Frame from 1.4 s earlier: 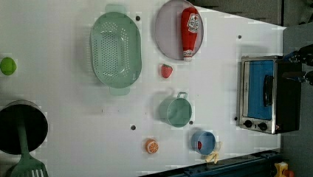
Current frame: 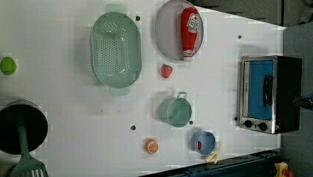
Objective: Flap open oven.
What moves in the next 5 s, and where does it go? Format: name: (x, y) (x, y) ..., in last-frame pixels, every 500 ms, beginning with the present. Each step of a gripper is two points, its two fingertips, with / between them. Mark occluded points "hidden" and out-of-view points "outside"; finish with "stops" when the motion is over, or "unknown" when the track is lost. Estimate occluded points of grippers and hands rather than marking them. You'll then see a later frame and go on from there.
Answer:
blue oven door with black handle: (260, 90) (260, 90) (260, 90) (260, 90) (260, 90) (260, 90) (257, 90) (251, 90) (240, 89) (233, 89) (232, 89)
robot gripper: (293, 102)/(295, 103) (292, 99)/(294, 100) (288, 94)/(291, 95) (273, 96)/(276, 96) (270, 94)/(273, 94) (267, 92)/(270, 92) (258, 91)/(261, 91) (244, 89)/(247, 89) (227, 90)/(230, 90) (219, 89)/(223, 89) (235, 86)/(238, 86)

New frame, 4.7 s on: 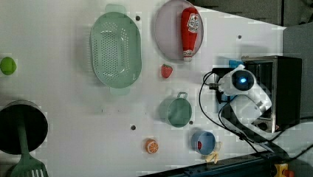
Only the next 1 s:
robot gripper: (220, 87)/(224, 87) (247, 85)/(249, 86) (271, 83)/(273, 85)

